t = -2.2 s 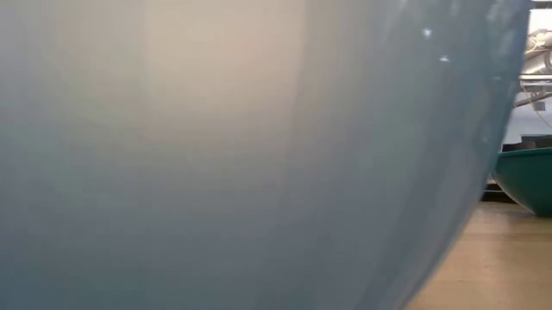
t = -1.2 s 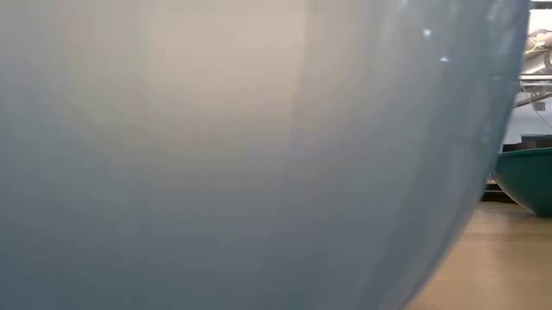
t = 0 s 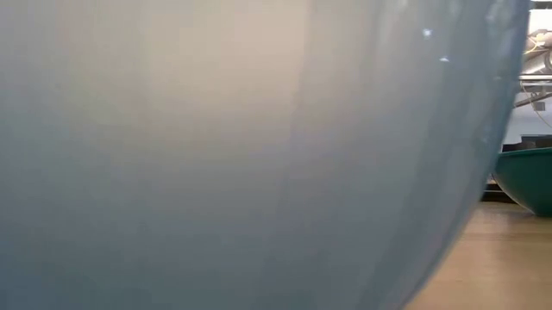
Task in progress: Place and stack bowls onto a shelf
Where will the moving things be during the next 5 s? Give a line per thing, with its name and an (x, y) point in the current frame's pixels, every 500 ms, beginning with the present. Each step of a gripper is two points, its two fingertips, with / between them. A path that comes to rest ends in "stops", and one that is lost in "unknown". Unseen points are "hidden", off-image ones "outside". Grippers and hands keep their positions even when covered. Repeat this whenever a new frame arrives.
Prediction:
black robot gripper: outside (509, 93)/(493, 79) (503, 90)/(486, 76) (492, 76)/(475, 63) (487, 71)/(470, 59) stops

